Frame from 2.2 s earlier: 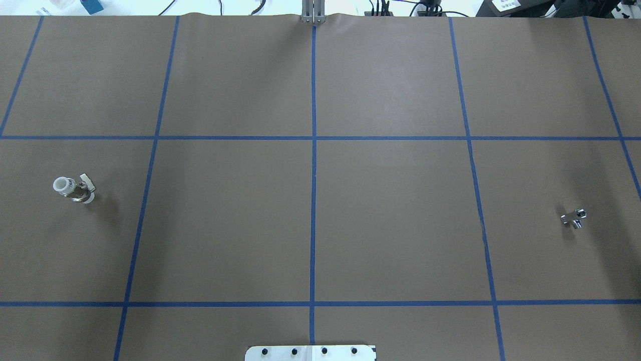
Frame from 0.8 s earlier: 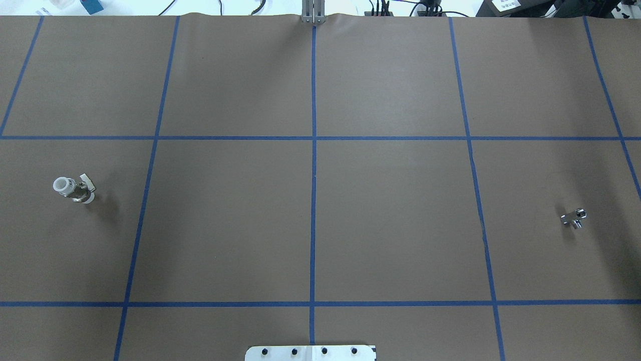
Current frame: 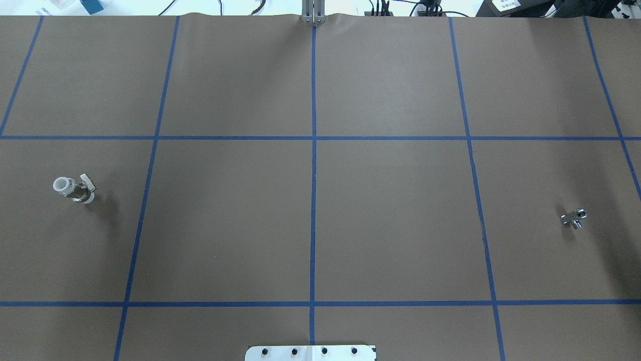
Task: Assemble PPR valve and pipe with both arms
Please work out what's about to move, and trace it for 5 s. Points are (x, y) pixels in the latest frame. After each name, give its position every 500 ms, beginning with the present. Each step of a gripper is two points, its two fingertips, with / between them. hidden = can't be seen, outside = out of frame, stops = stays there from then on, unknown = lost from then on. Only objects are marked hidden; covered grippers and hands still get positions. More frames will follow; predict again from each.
white PPR valve: (75, 189) (75, 189) (75, 189) (75, 189) (75, 189) (76, 188) (84, 187) (132, 187) (213, 194) (261, 190) (305, 186)
robot's left gripper: outside (3, 159)/(36, 174) (34, 177)/(67, 194) (54, 180)/(85, 198) (62, 179)/(91, 196) (68, 183)/(89, 195) (78, 183)/(93, 191) (123, 185)/(140, 187) (208, 194)/(227, 193) (269, 198)/(289, 195) (299, 186)/(317, 182)

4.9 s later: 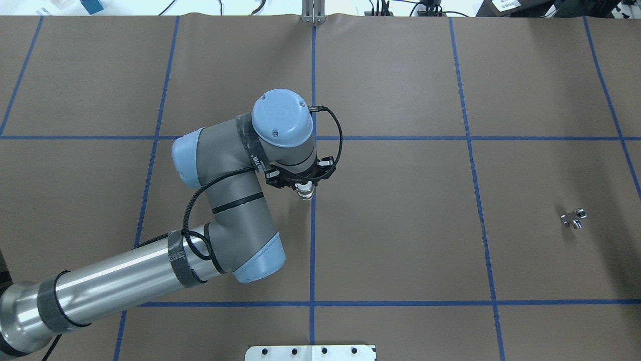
robot's left gripper: (296, 187)/(315, 183) (308, 183)/(327, 180) (307, 183)/(325, 180) (306, 183)/(326, 180) (303, 180)/(336, 176) (254, 183)/(298, 185) (123, 168)/(169, 184) outside outside outside outside
robot's right gripper: outside outside outside outside outside outside outside (607, 153)/outside (577, 174)/(616, 168) (572, 196)/(608, 188) (562, 213)/(598, 204)

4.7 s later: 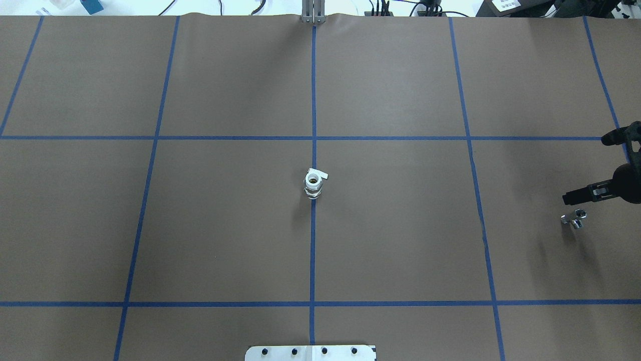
chrome pipe fitting: (574, 219) (574, 219) (574, 219) (574, 219) (573, 218) (572, 218) (567, 210) (545, 186) (489, 170) (412, 161) (345, 160)
robot's right gripper: (568, 203)/(604, 195) (561, 216)/(597, 207) (569, 221)/(594, 214) (569, 221)/(588, 215) (568, 220)/(586, 215) (569, 219)/(580, 216) (564, 211)/(575, 209) (544, 185)/(554, 183) (493, 153)/(504, 154) (403, 148)/(416, 151) (337, 153)/(350, 157)

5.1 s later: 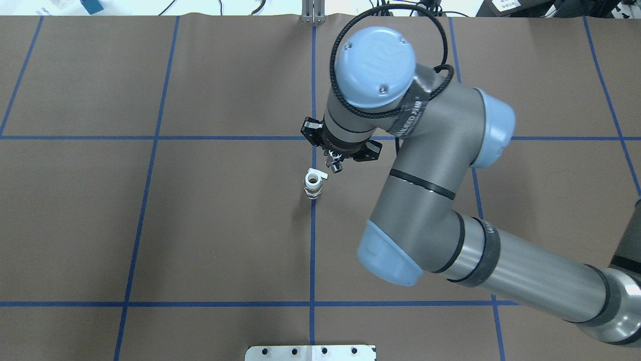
chrome pipe fitting: (335, 160) (314, 174) stops
robot's right gripper: (329, 154)/(342, 159) (303, 166)/(315, 171) (306, 171)/(318, 176) (308, 169)/(320, 173) (307, 167)/(319, 171) (307, 167)/(319, 171) stops

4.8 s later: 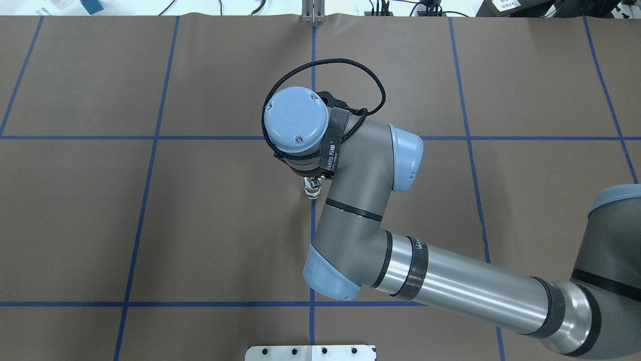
robot's right gripper: (307, 171)/(319, 175) (308, 173)/(320, 177) (308, 172)/(319, 176) (306, 172)/(318, 176) (307, 172)/(320, 176) (301, 167)/(328, 176) (298, 149)/(338, 161) (335, 114)/(377, 124) (430, 95)/(474, 96) (515, 94)/(558, 89) (605, 114)/outside

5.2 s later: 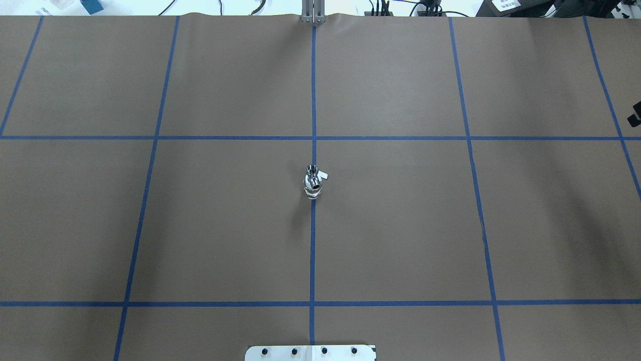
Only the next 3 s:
robot's right gripper: (635, 127)/outside outside outside outside outside outside outside

